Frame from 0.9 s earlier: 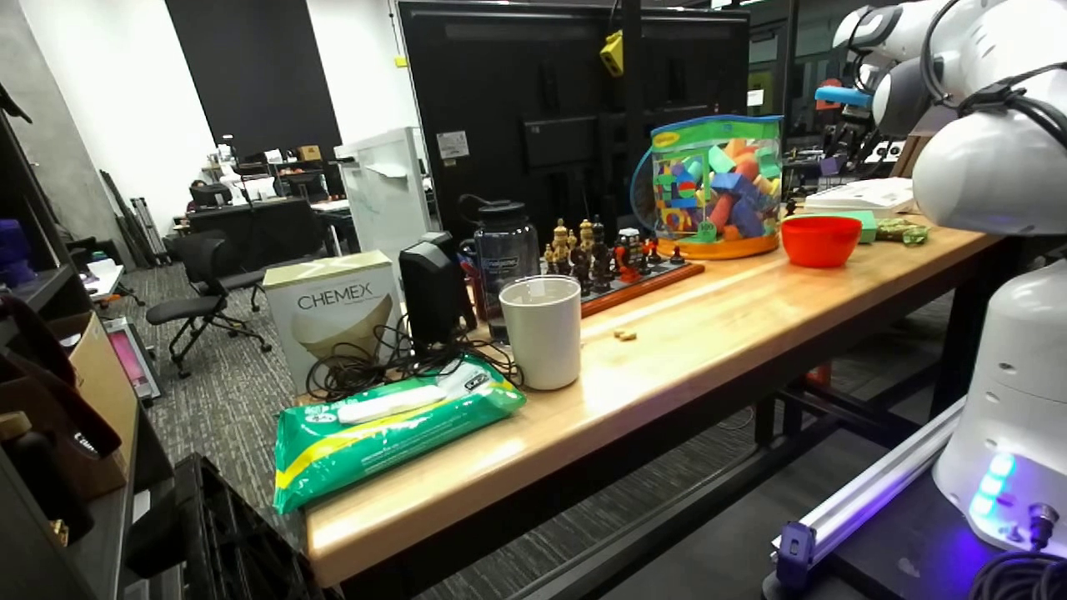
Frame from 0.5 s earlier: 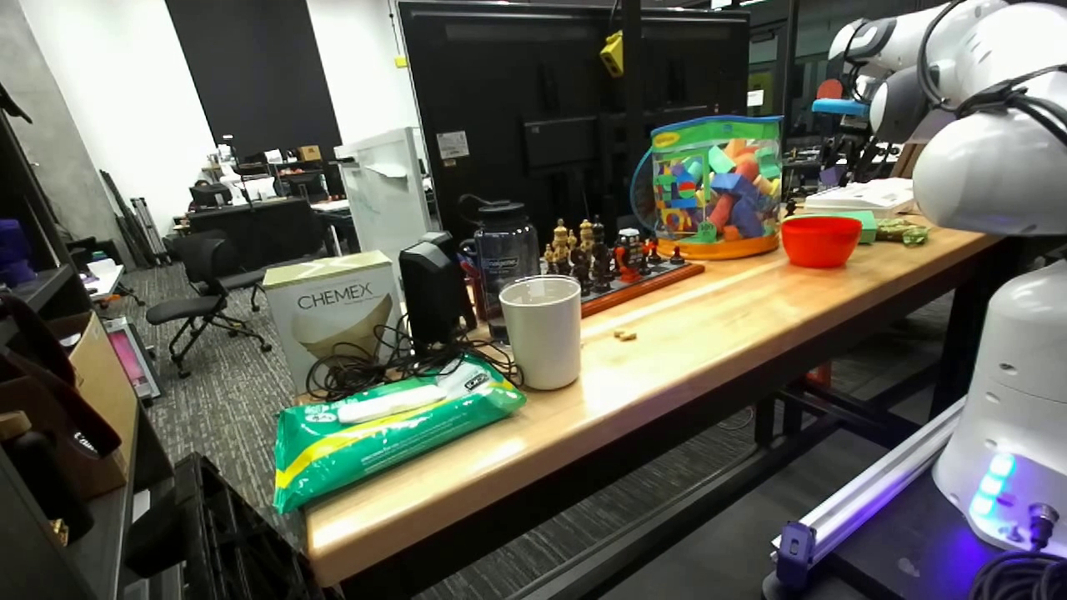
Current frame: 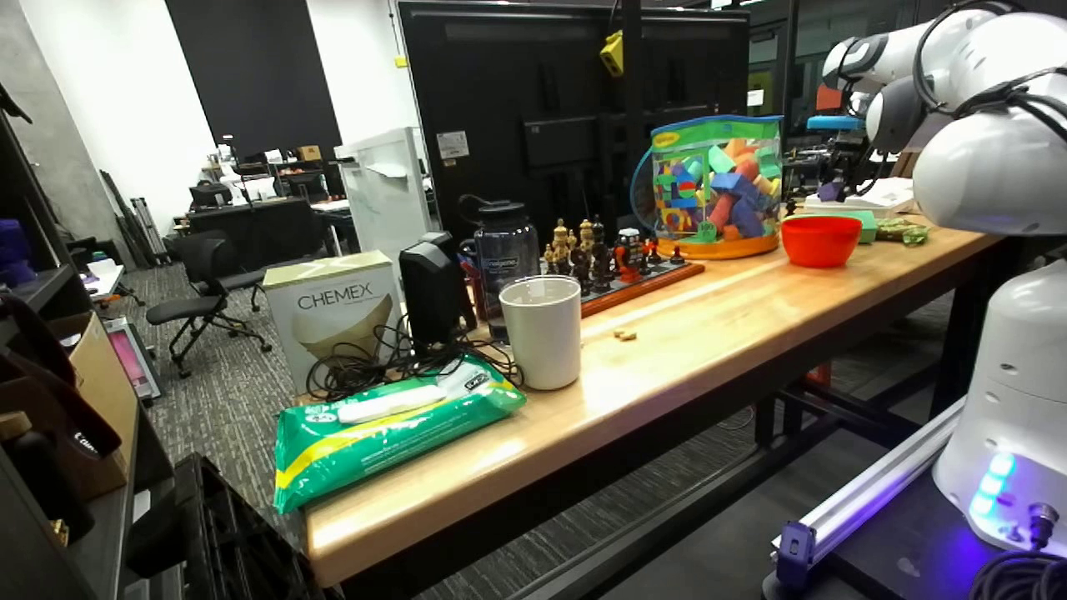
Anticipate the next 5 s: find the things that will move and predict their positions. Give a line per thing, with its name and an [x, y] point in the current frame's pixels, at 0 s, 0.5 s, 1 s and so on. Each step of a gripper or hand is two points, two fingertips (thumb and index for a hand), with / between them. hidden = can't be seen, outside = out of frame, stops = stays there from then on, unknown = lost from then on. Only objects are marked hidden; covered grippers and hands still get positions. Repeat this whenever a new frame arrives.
human hand: outside outside outside outside outside outside outside outside outside [188, 293]/[183, 300] [252, 265]/[247, 272]
gripper: [839, 200]/[822, 196] [840, 211]/[823, 208] [842, 213]/[822, 210] [845, 212]/[821, 208] [845, 212]/[821, 208] [846, 212]/[820, 208] [848, 208]/[819, 204] [864, 180]/[833, 174] [881, 159]/[846, 151] [875, 159]/[837, 151] [872, 164]/[832, 159]

